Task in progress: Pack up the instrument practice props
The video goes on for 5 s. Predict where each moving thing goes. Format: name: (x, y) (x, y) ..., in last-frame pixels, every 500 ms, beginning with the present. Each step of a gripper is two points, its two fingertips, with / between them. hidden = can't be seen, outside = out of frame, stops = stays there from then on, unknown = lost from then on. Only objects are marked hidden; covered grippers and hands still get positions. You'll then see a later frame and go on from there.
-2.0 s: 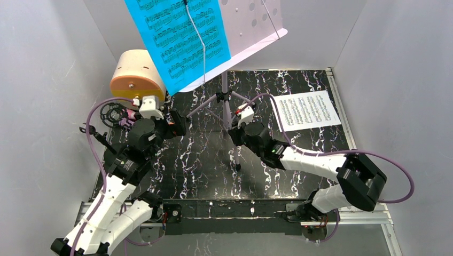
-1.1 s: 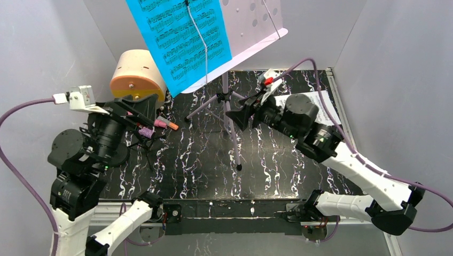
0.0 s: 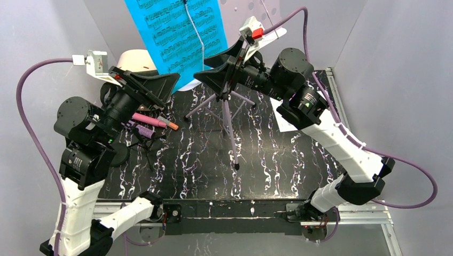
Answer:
blue sheet music: (178, 35) (178, 35) (178, 35) (174, 37) (151, 41) (115, 47) (118, 68) (142, 98) (166, 127) (186, 139) (203, 140)
robot's left gripper: (169, 71)/(178, 72) (170, 70)/(176, 71) (176, 63)/(181, 64) (174, 60)/(174, 60) (151, 66)/(151, 66) (123, 86)/(123, 86) (105, 107)/(105, 107) (126, 127)/(126, 127) (159, 128)/(159, 128) (187, 128)/(187, 128) (195, 131)/(195, 131)
robot's right gripper: (194, 74)/(203, 61) (188, 63)/(196, 52) (192, 52)/(198, 45) (196, 46)/(197, 45) (196, 46)/(198, 44) (197, 44)/(199, 43) (197, 48)/(205, 41) (203, 64)/(221, 47) (225, 86)/(243, 66) (227, 119)/(243, 111) (229, 135)/(238, 140)

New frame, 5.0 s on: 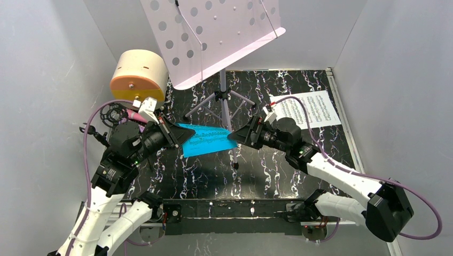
blue sheet music: (203, 140) (202, 141) (210, 142) (212, 143) (219, 141) (248, 127) (279, 108) (301, 88) (303, 80) (302, 99) (303, 105)
robot's left gripper: (195, 131)/(195, 131) (197, 130)/(197, 130) (197, 134)/(197, 134) (197, 138)/(197, 138) (192, 139)/(194, 139) (176, 125)/(190, 126) (170, 129)/(189, 131) stops
robot's right gripper: (228, 135)/(237, 140) (225, 132)/(228, 138) (228, 130)/(229, 136) (229, 131)/(229, 133) (234, 132)/(234, 132) (254, 112)/(254, 112) (282, 93)/(282, 93) (311, 65)/(311, 65) (308, 88)/(308, 88) (298, 111)/(298, 111) (299, 114)/(299, 114)

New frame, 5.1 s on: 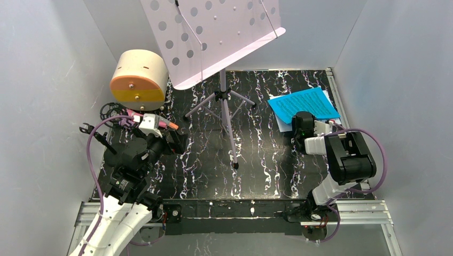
robot's left gripper: (167, 131)/(187, 133) (167, 131)/(187, 133) (167, 131)/(187, 133) (167, 131)/(187, 133) (170, 133)/(189, 134) (175, 133)/(194, 134) (182, 126)/(200, 129) (183, 125)/(200, 131) (187, 123)/(203, 129) (198, 109)/(213, 114) (203, 102)/(216, 108)
robot's right gripper: (297, 116)/(297, 116) (297, 120)/(297, 120) (296, 117)/(296, 121) (291, 116)/(290, 131) (288, 124)/(292, 139) (255, 123)/(267, 126) (233, 111)/(243, 101) (220, 92)/(228, 81) (216, 87)/(218, 83) (221, 90)/(224, 86) (222, 91)/(226, 88)

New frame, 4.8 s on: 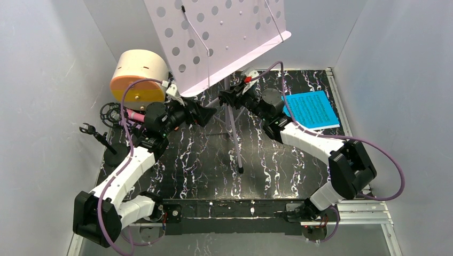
robot's left gripper: (202, 103)/(216, 108) (208, 102)/(219, 107) (214, 101)/(220, 104) (215, 100)/(219, 102) (217, 99)/(220, 100) (219, 99)/(220, 99) (220, 101)/(220, 99) (220, 101)/(220, 98) (219, 100)/(219, 100) (215, 105)/(216, 100) (216, 105)/(218, 101)

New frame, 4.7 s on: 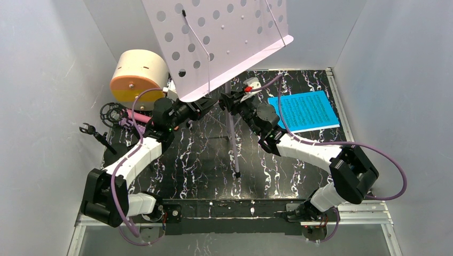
robot's left gripper: (213, 105)/(216, 100) (218, 106)/(220, 103) (223, 107)/(224, 106) (223, 105)/(223, 104) (223, 105)/(223, 104) (219, 108)/(219, 103) (207, 108)/(220, 110) (203, 99)/(218, 117) (217, 105)/(224, 119) (221, 105)/(224, 114) (220, 104)/(222, 109)

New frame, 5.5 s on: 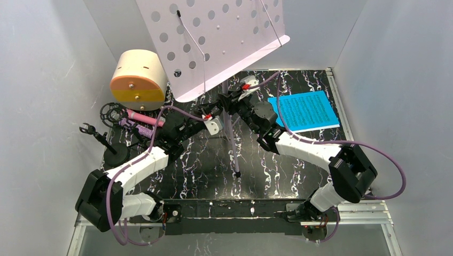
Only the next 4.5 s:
robot's left gripper: (220, 104)/(223, 109) (220, 103)/(223, 107) (221, 105)/(225, 105) (226, 106)/(226, 103) (212, 108)/(220, 102) (213, 107)/(221, 102) (222, 102)/(222, 101) (222, 103)/(221, 102) (215, 104)/(219, 96) (203, 102)/(215, 112)

